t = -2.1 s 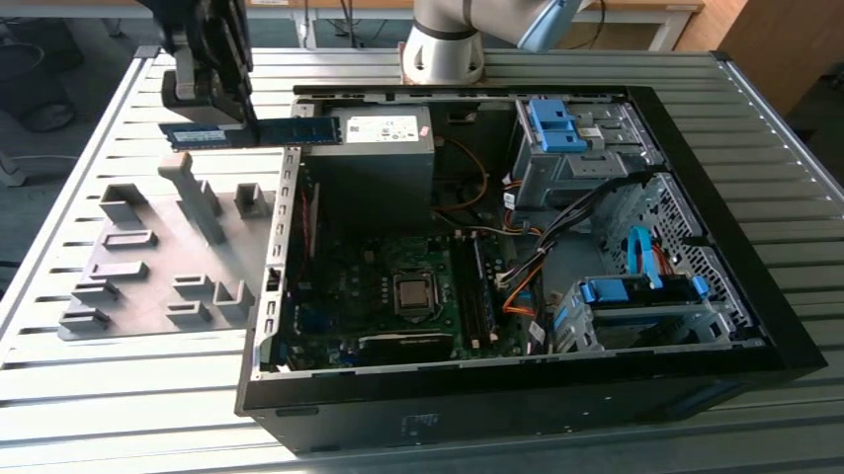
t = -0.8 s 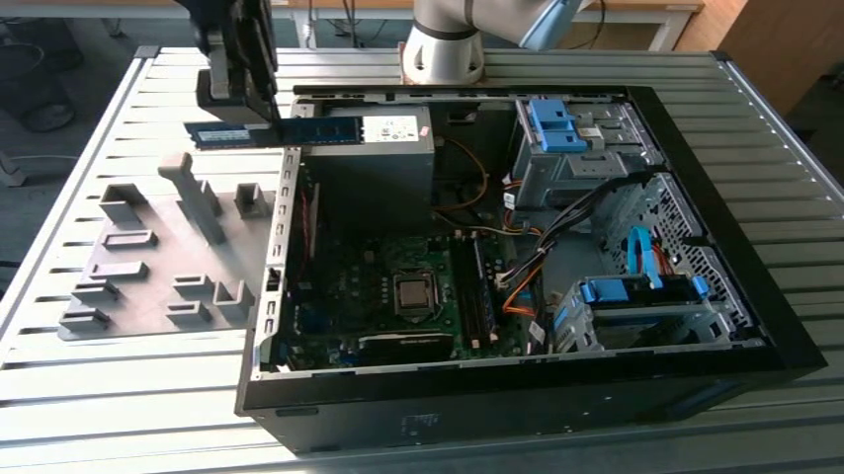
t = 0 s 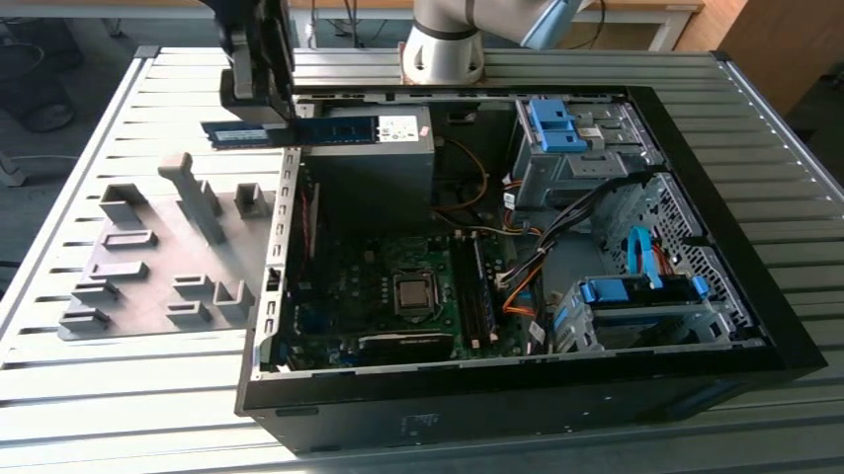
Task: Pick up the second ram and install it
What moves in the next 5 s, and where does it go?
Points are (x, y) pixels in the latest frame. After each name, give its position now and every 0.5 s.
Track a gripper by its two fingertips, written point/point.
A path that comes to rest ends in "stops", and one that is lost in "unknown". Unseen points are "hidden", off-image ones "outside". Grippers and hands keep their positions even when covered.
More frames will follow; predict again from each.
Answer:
blue RAM stick: (290, 133) (301, 132) (317, 132) (332, 132) (348, 132) (376, 131) (404, 131) (432, 130) (453, 130) (468, 130) (475, 130)
gripper: (286, 143)/(285, 146) (296, 143)/(295, 146) (310, 142)/(309, 146) (326, 142)/(326, 146) (340, 142)/(340, 145) (360, 141)/(361, 145) (386, 141)/(386, 144) (418, 140)/(418, 144) (446, 140)/(447, 144) (463, 140)/(464, 144) (464, 140)/(464, 144)

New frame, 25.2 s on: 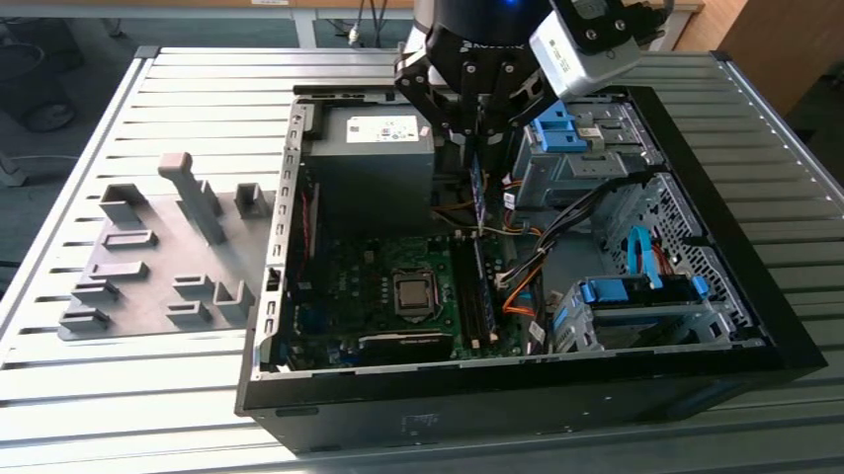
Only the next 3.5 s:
blue RAM stick: (476, 170) (476, 170) (476, 173) (475, 179) (475, 187) (475, 194) (475, 200) (474, 207)
gripper: (473, 165)/(469, 165) (473, 165)/(469, 165) (473, 165)/(468, 165) (472, 171)/(467, 171) (471, 178)/(467, 178) (471, 185)/(466, 185) (472, 189)/(467, 189) (471, 195)/(467, 195)

